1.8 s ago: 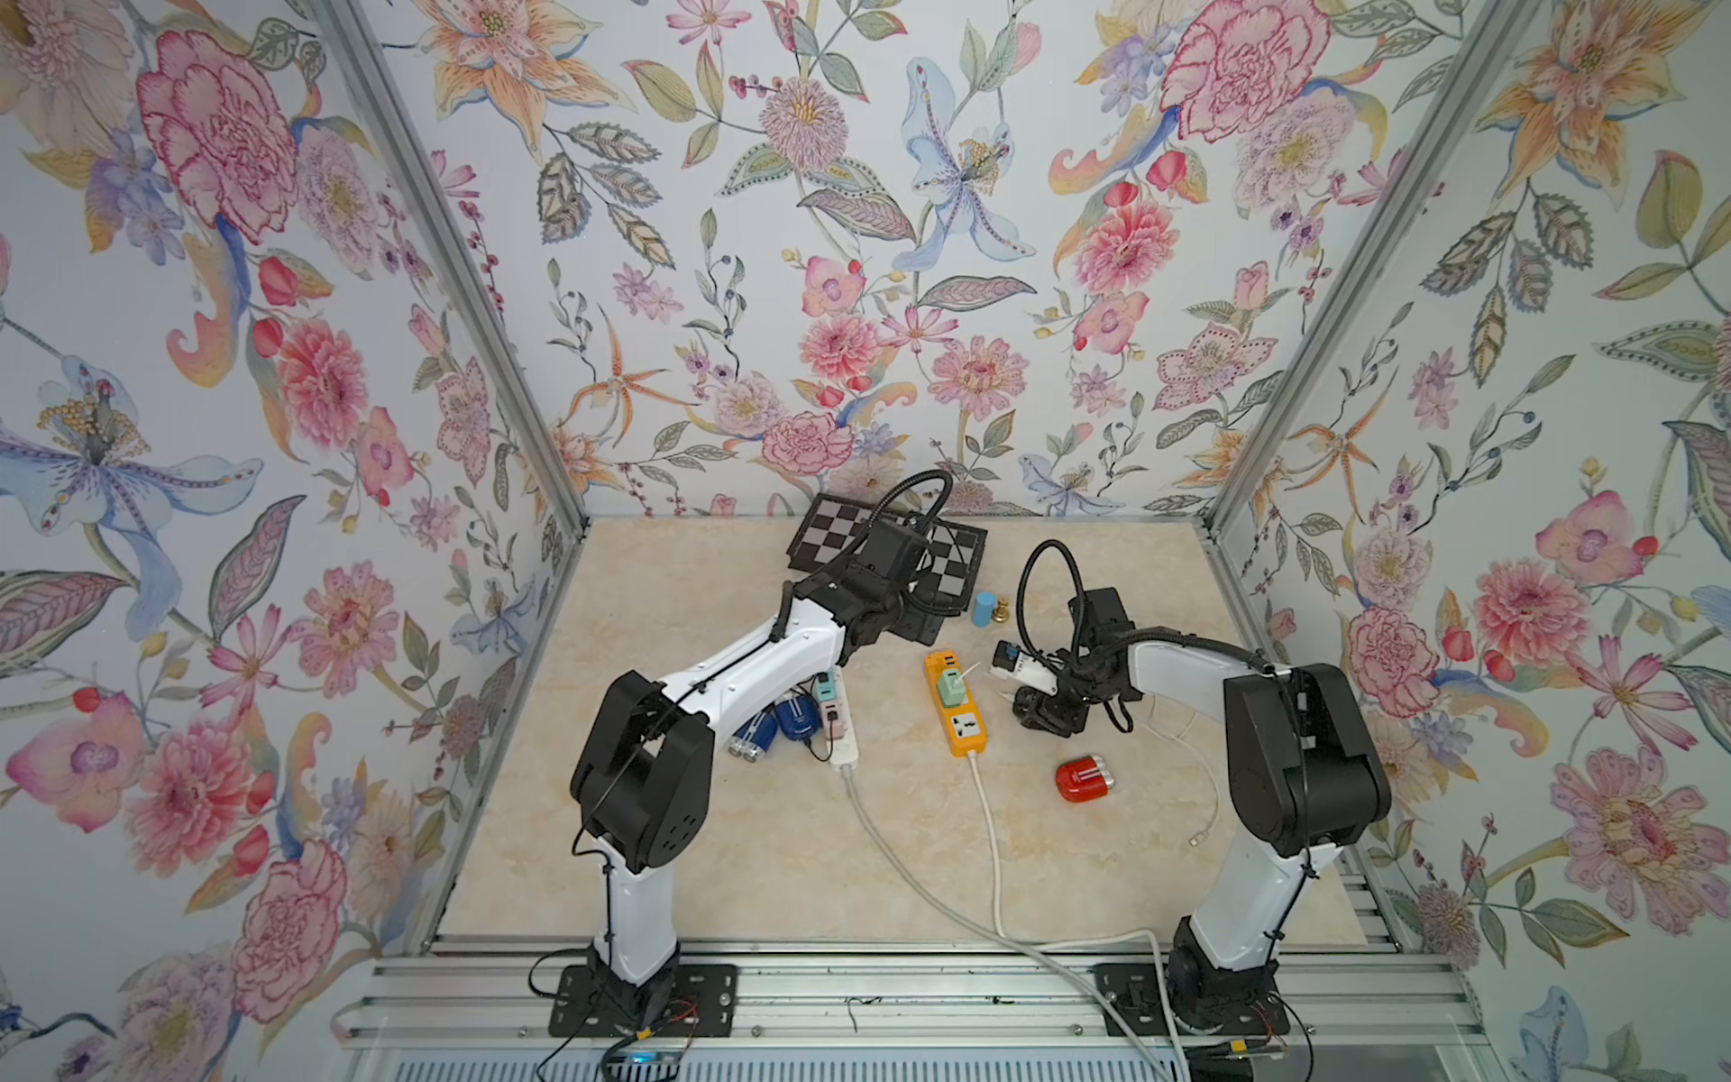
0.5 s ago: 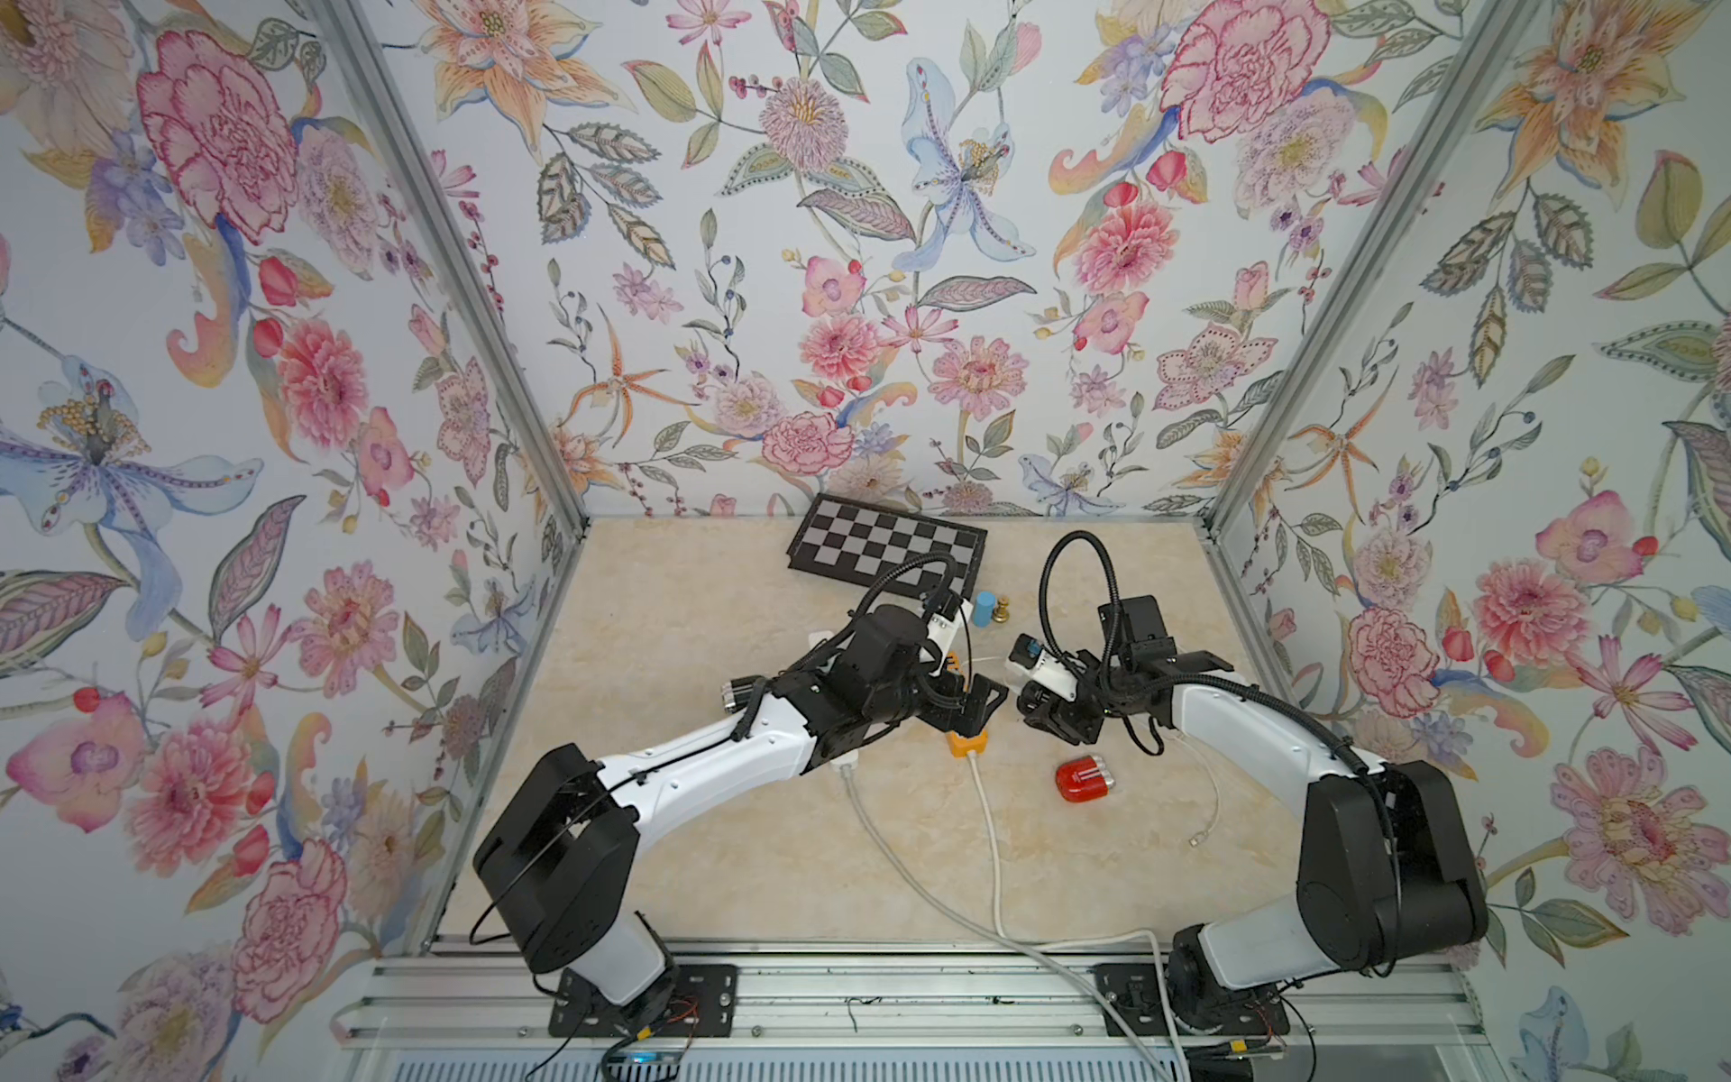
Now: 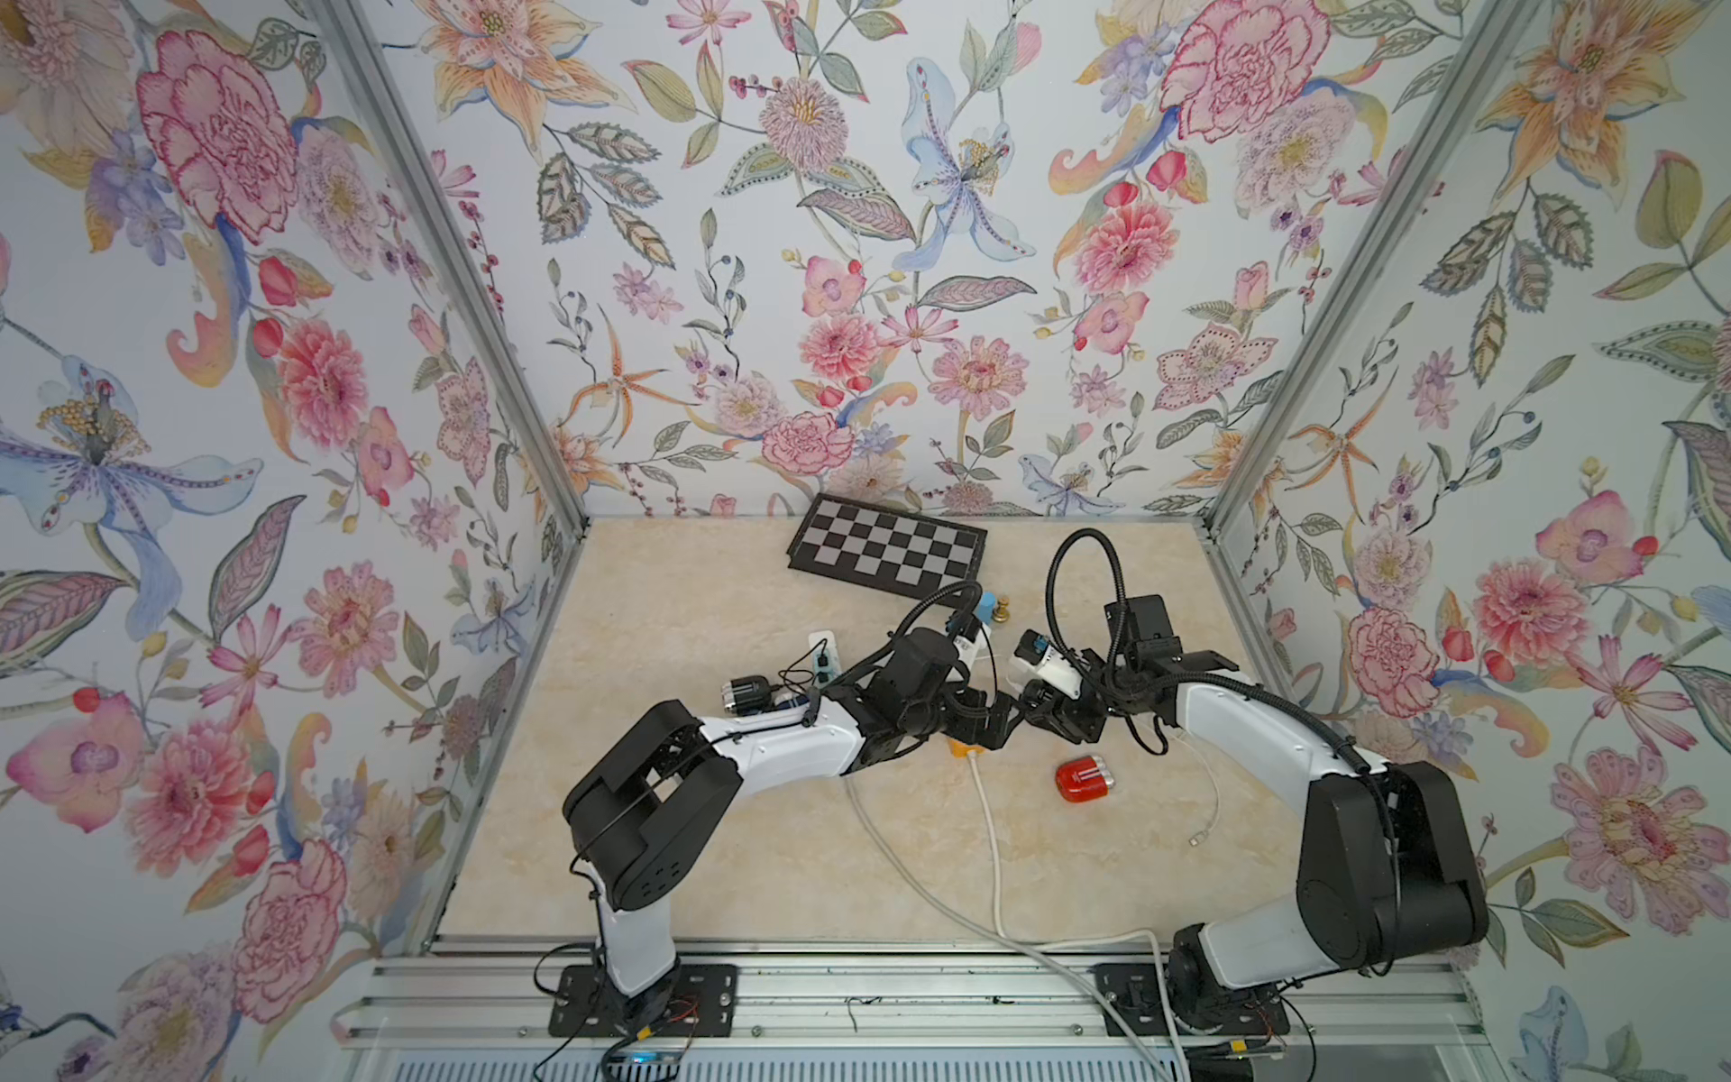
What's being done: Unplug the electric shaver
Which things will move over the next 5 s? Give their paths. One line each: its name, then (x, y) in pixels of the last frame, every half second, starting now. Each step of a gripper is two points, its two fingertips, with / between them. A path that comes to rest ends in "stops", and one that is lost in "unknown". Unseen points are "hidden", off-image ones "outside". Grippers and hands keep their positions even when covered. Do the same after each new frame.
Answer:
robot's left gripper: (969, 691)/(1025, 712) (994, 682)/(1042, 689) (1009, 678)/(1045, 677) (1016, 679)/(1037, 673) (1020, 678)/(1030, 674) (1023, 675)/(1026, 673) (1023, 673)/(1025, 672) (1032, 674)/(1034, 672) stops
robot's right gripper: (1028, 720)/(1042, 687) (1027, 720)/(1042, 689) (1026, 717)/(1042, 687) (1023, 714)/(1039, 684) (1025, 712)/(1041, 683) (1024, 710)/(1041, 682) (1023, 711)/(1041, 684) (1034, 713)/(1054, 686) (1040, 718)/(1062, 689) (1040, 717)/(1060, 689) (1058, 734)/(1080, 705)

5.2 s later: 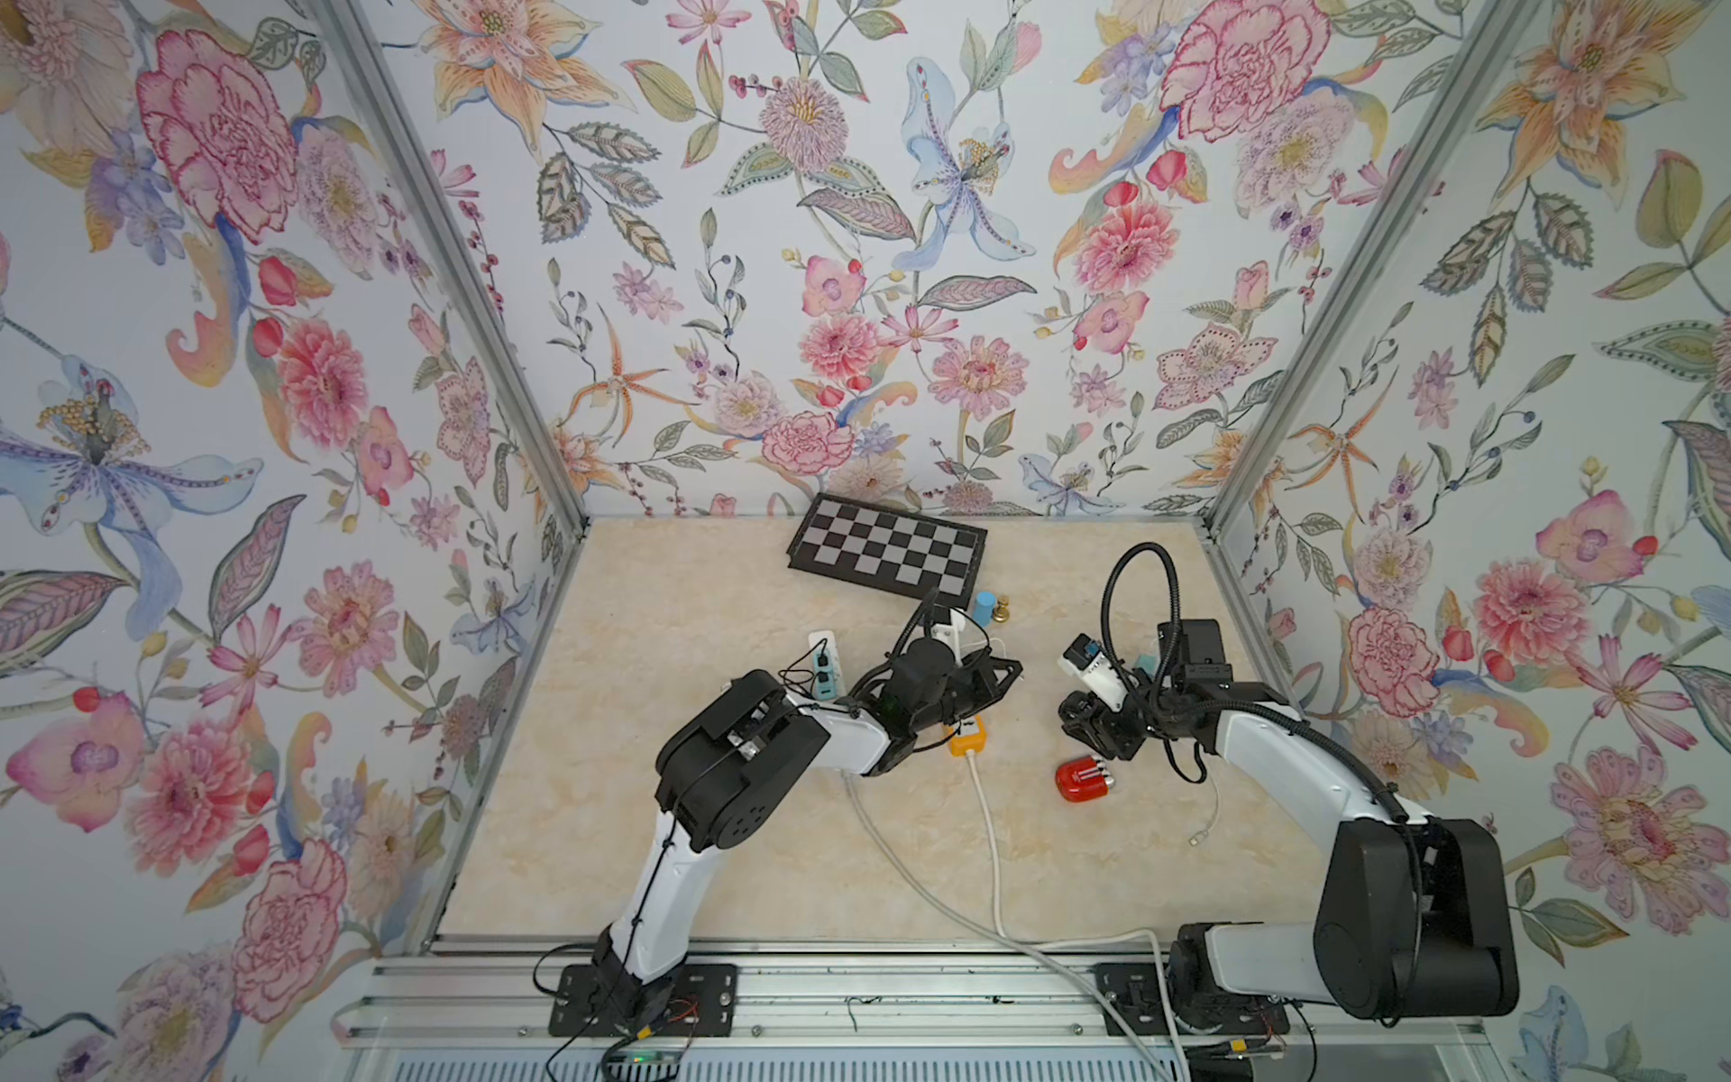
robot's left gripper: (1019, 670)/(1022, 668) (1027, 669)/(1030, 668) (1030, 672)/(1032, 671) (1030, 673)/(1032, 671) (1030, 673)/(1032, 672) (1034, 678)/(1044, 675) (1018, 686)/(1064, 685) (1006, 686)/(1061, 700) (1019, 669)/(1073, 694) (1014, 671)/(1066, 699) (936, 523)/(992, 529)
robot's right gripper: (1065, 729)/(1087, 702) (1062, 740)/(1076, 707) (1059, 739)/(1067, 705) (1059, 747)/(1065, 712) (1059, 749)/(1067, 700) (1071, 708)/(1095, 660) (1092, 685)/(1131, 647) (1092, 683)/(1137, 649) (1088, 678)/(1134, 648) (1063, 681)/(1106, 653) (1001, 692)/(1040, 667)

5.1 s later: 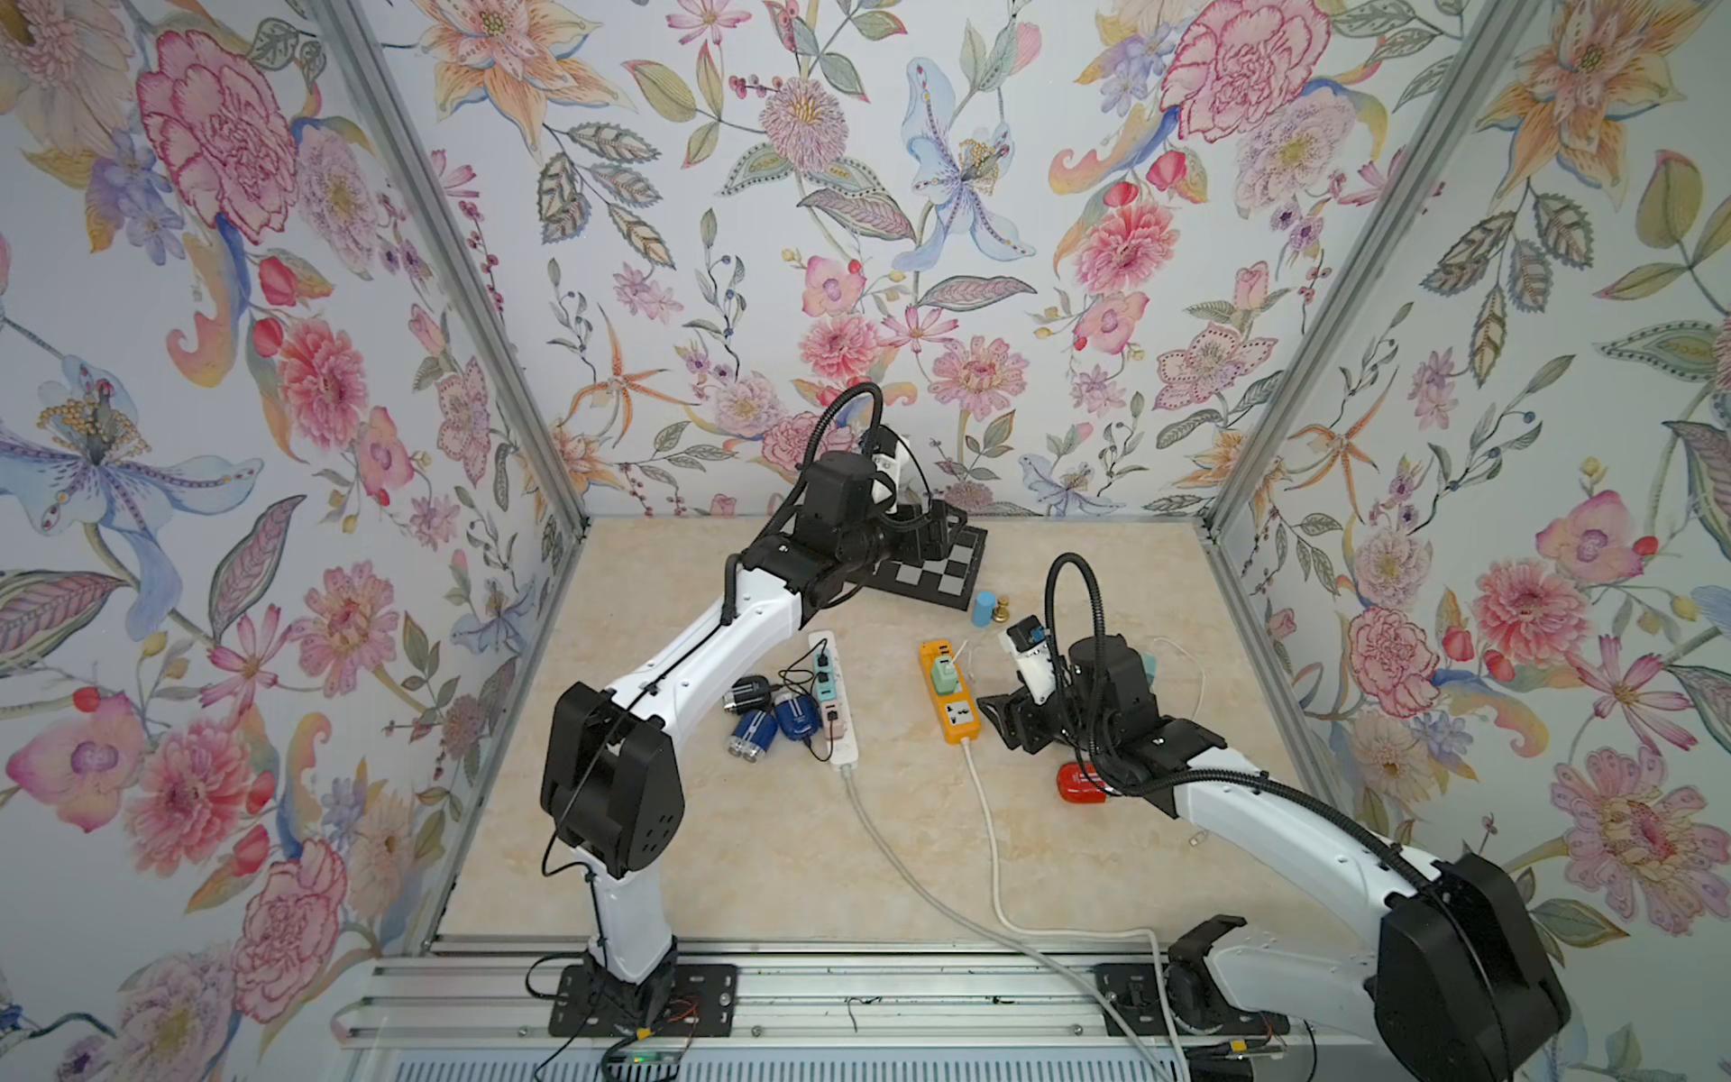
robot's left gripper: (912, 517)/(968, 518) (876, 551)/(929, 542) (866, 581)/(915, 563) (880, 602)/(927, 585) (903, 631)/(949, 611) (909, 664)/(950, 643) (917, 660)/(945, 645) (922, 658)/(949, 642) (926, 661)/(954, 647) stops
robot's right gripper: (980, 701)/(1018, 676) (924, 677)/(960, 658) (926, 680)/(958, 665) (930, 672)/(949, 663) (930, 671)/(946, 664) (930, 676)/(948, 667) (928, 676)/(946, 667) (931, 675)/(946, 668) stops

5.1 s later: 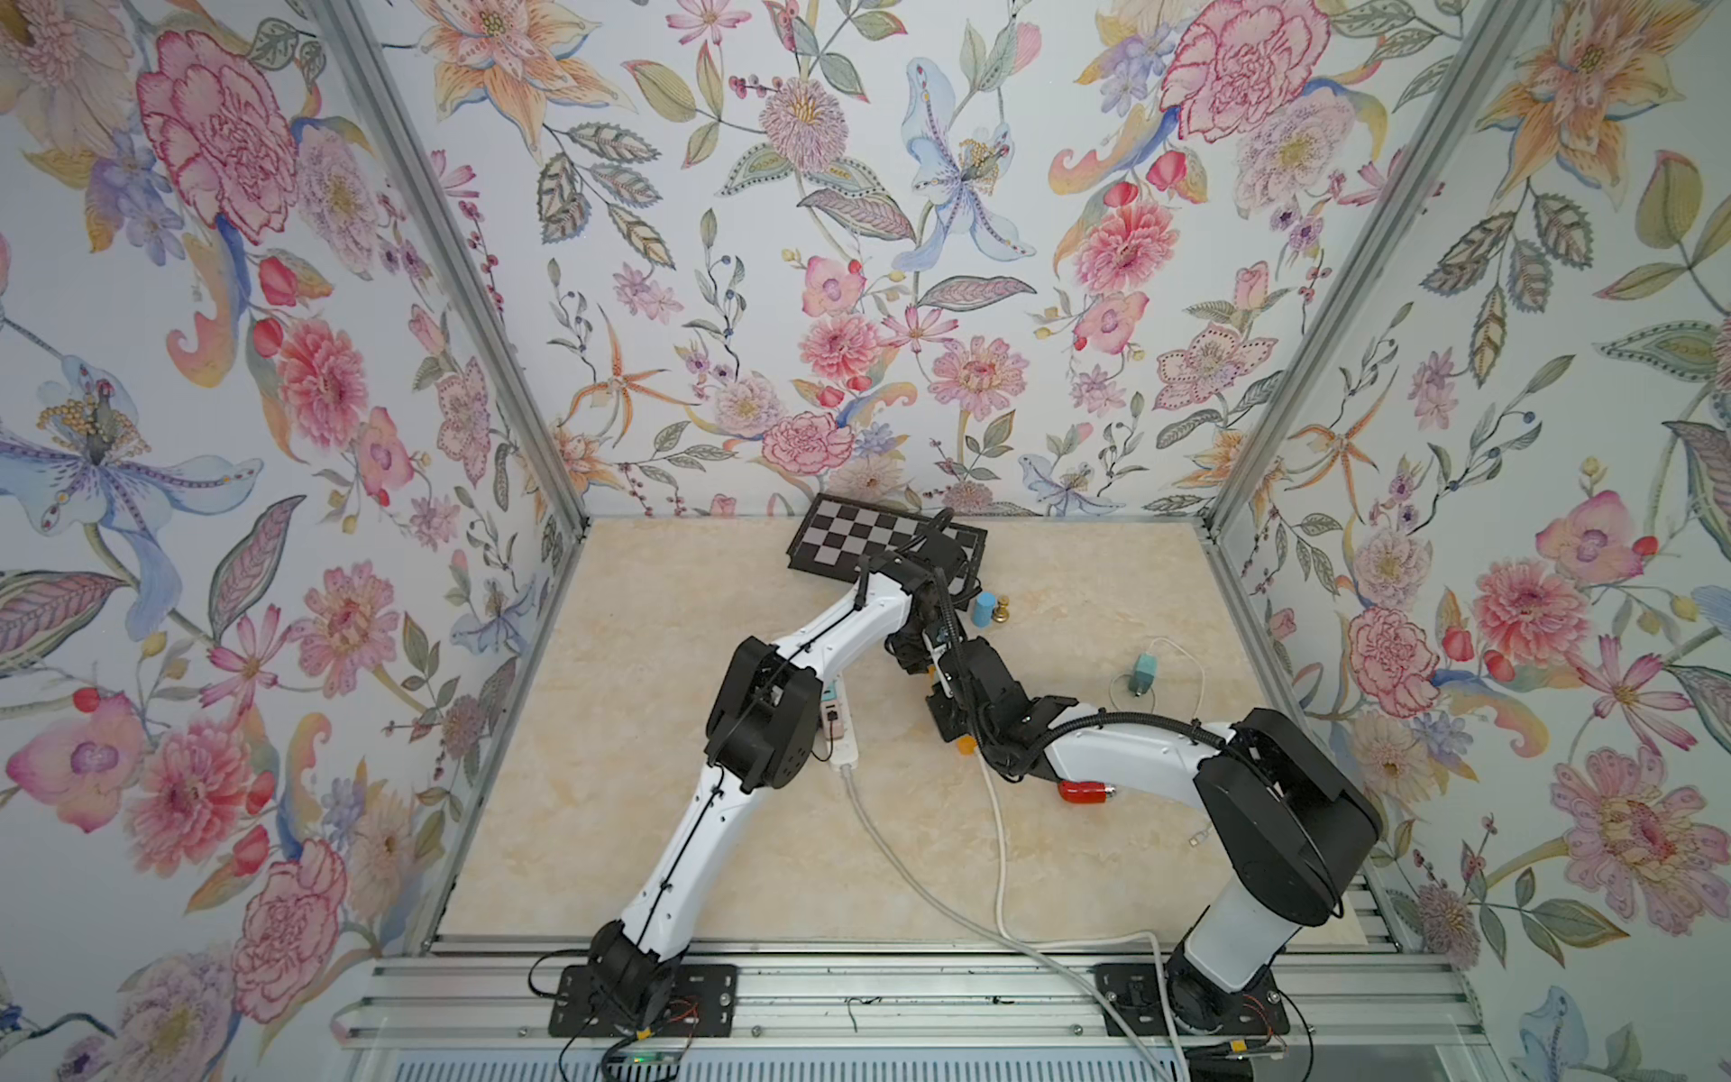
light green charger plug: hidden hidden (982, 671) (1059, 644) (1095, 640) (1109, 652) (1111, 668) (1106, 665) stops
robot's left gripper: (930, 669)/(959, 656) (933, 670)/(962, 657) (932, 669)/(961, 657) (911, 663)/(956, 653) (889, 638)/(949, 631) (891, 620)/(952, 617) (887, 628)/(948, 626) (871, 638)/(930, 634) (873, 632)/(932, 628) (871, 615)/(933, 612) (837, 592)/(903, 592)
robot's right gripper: (936, 687)/(951, 680) (922, 683)/(937, 674) (973, 665)/(990, 658) (1091, 653)/(1108, 653) (1115, 639)/(1130, 642) (1108, 640)/(1123, 642) (1107, 658)/(1122, 660) (1098, 653)/(1113, 655) (1088, 652)/(1110, 655) (1086, 640)/(1116, 643) (1090, 578)/(1127, 575)

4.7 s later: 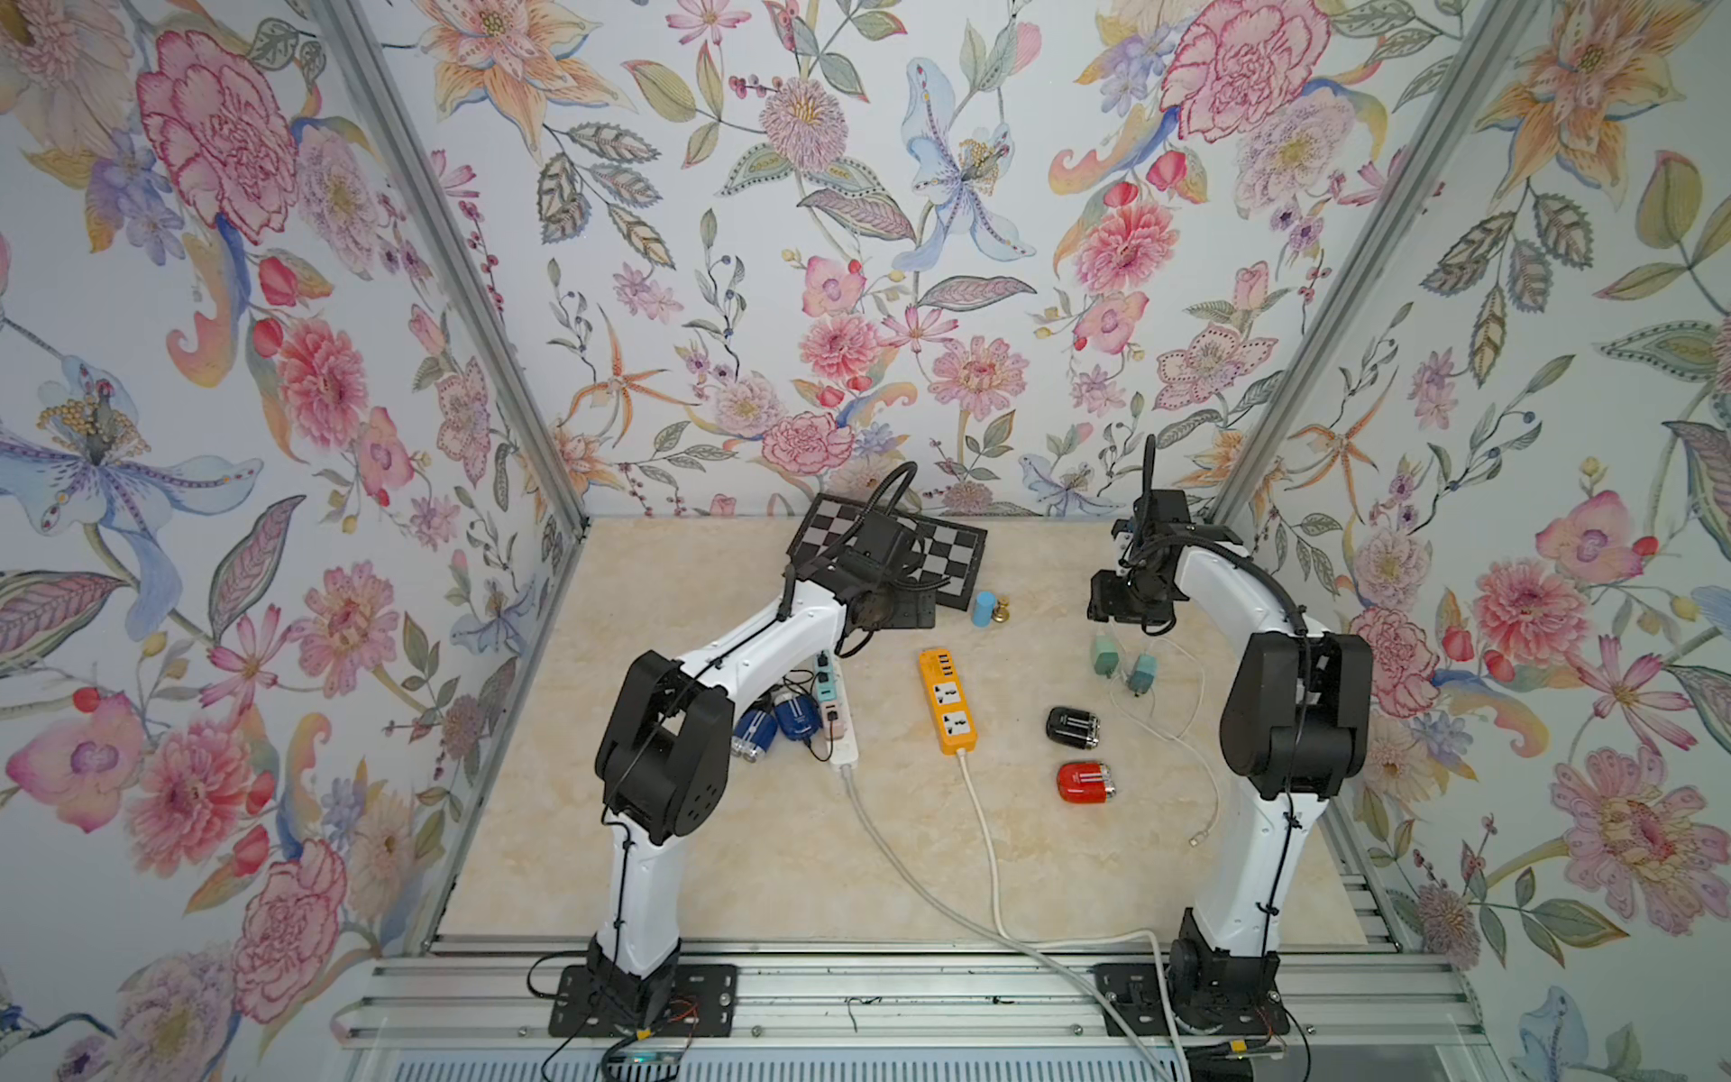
white power strip: (833, 698) (833, 698) (833, 698) (833, 698) (833, 698) (851, 695) (866, 692) stops
robot's left gripper: (863, 606)/(926, 604) (794, 575)/(862, 568) (695, 612)/(759, 592) (693, 622)/(755, 599) (693, 614)/(756, 595) (692, 620)/(755, 603) (704, 664)/(770, 653) (741, 714)/(806, 692) (787, 744)/(838, 702) (792, 750)/(829, 708) (784, 744)/(819, 707)
robot's right gripper: (1088, 614)/(1122, 617) (1052, 587)/(1095, 574) (883, 756)/(919, 723) (839, 796)/(875, 768) (828, 769)/(867, 753) (841, 754)/(866, 747) (863, 749)/(889, 744) (850, 757)/(899, 730) (906, 741)/(951, 707) (953, 738)/(996, 703) (964, 742)/(1006, 708)

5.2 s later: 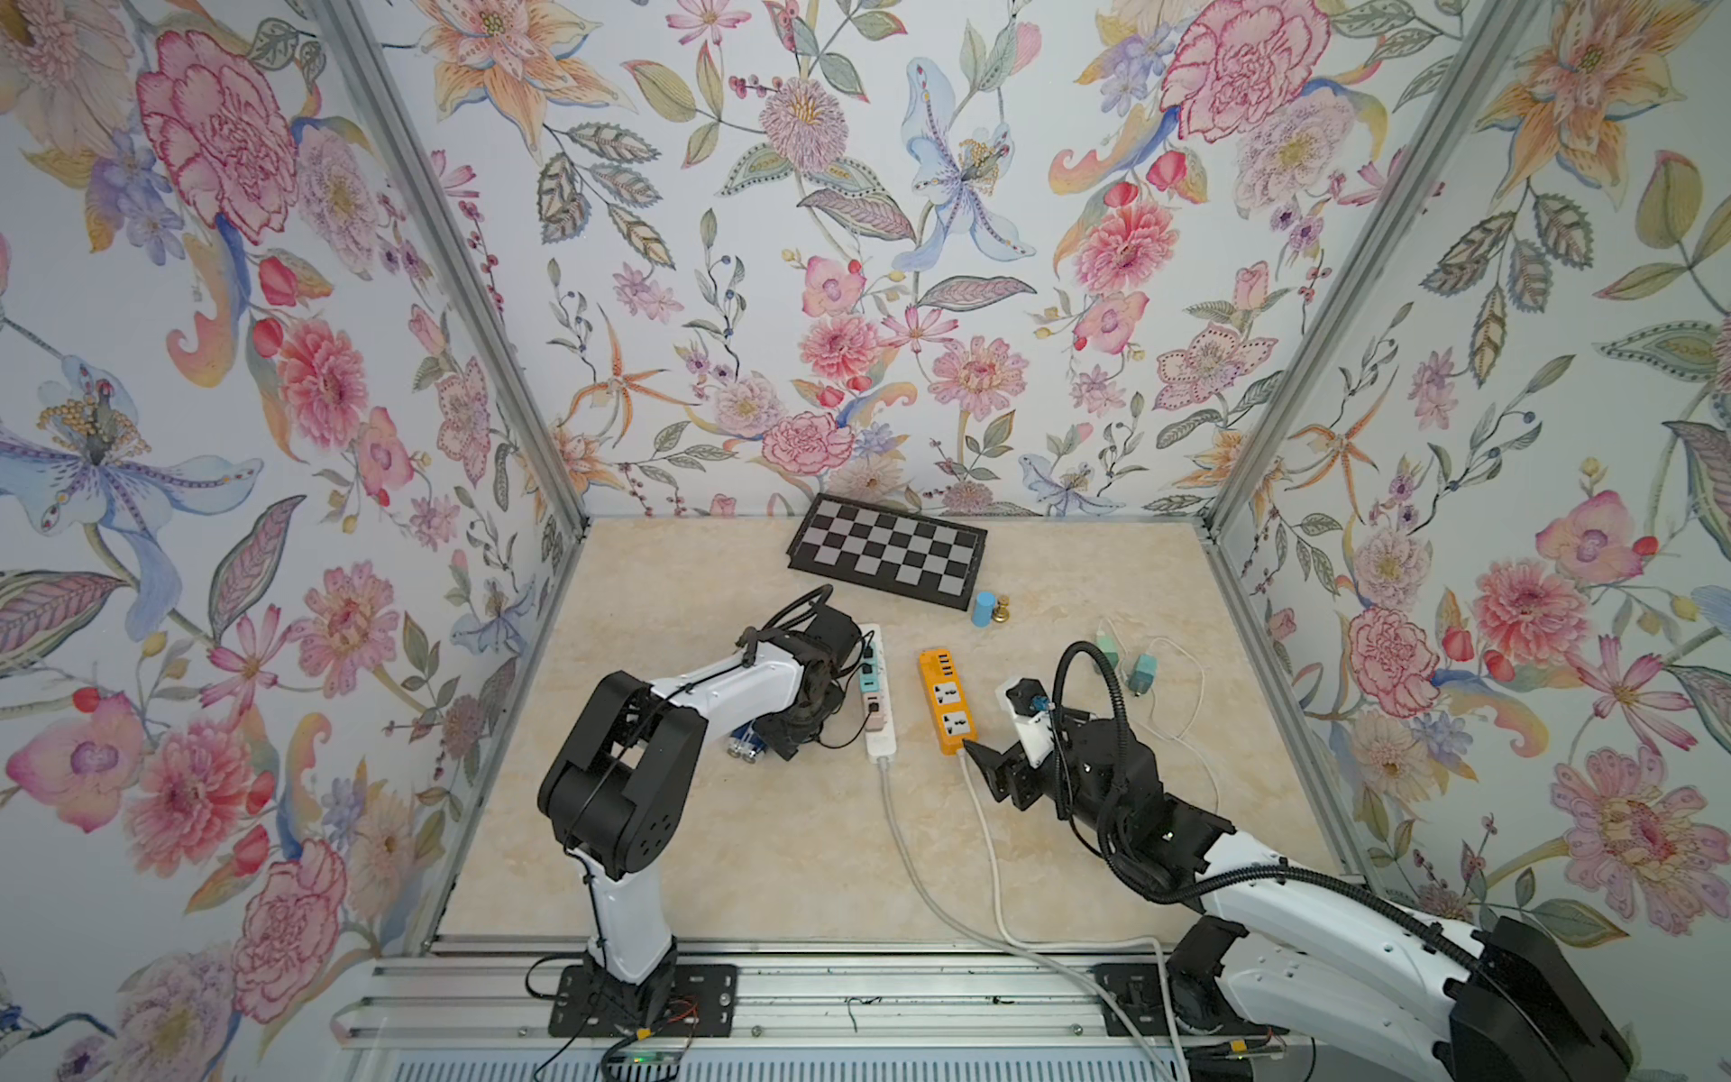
robot's left gripper: (784, 744)/(817, 708) (785, 762)/(815, 724) (777, 753)/(810, 712) (764, 765)/(794, 728) (764, 766)/(790, 735) (779, 786)/(800, 751) (787, 788)/(804, 750) (795, 786)/(810, 749) (800, 783)/(815, 745) (800, 768)/(815, 729) (801, 760)/(815, 720)
robot's right gripper: (965, 742)/(1008, 708) (966, 744)/(1006, 709) (965, 744)/(1006, 709) (966, 744)/(1006, 709) (966, 744)/(1006, 709) (960, 752)/(997, 717) (947, 765)/(980, 733) (938, 779)/(969, 746) (925, 784)/(955, 756) (888, 785)/(916, 766) (858, 785)/(877, 779)

